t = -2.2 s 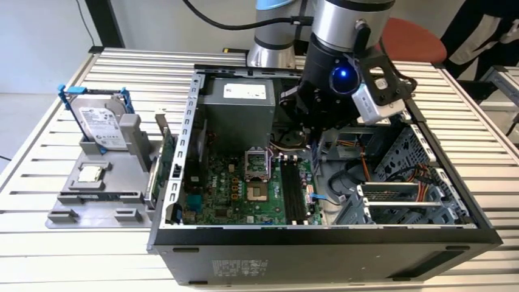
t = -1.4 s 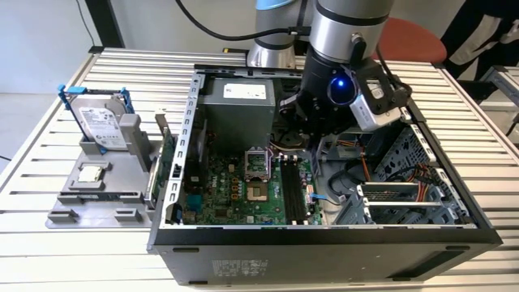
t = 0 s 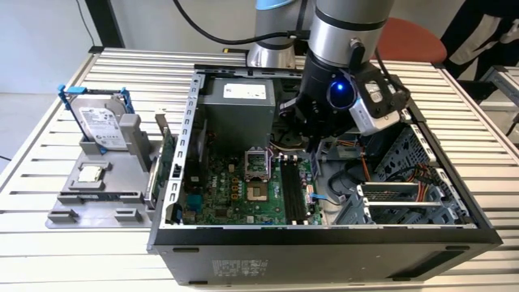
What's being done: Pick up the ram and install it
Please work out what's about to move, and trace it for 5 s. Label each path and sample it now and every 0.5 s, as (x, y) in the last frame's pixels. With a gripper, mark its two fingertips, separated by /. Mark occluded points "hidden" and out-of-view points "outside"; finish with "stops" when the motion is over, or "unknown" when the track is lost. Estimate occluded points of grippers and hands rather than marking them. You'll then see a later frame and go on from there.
RAM stick: (313, 161) (312, 163) (311, 165) (310, 168) (309, 171) (308, 175) (307, 178) (306, 180) (305, 182) stops
gripper: (311, 149)/(311, 149) (310, 151)/(310, 151) (310, 154)/(310, 154) (309, 157)/(309, 157) (308, 162)/(308, 162) (307, 167)/(307, 167) (306, 171)/(306, 171) (305, 174)/(305, 174) (304, 177)/(304, 177) (304, 180)/(304, 180) (304, 182)/(304, 182)

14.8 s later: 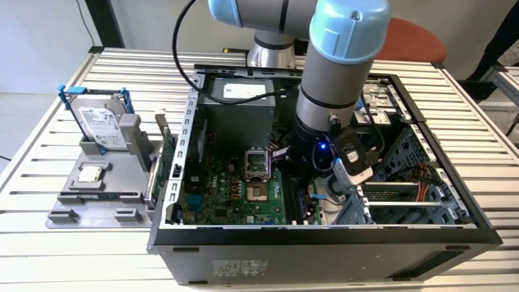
gripper: (325, 183)/(280, 183) (328, 176)/(282, 176) (306, 174)/(306, 174) stops

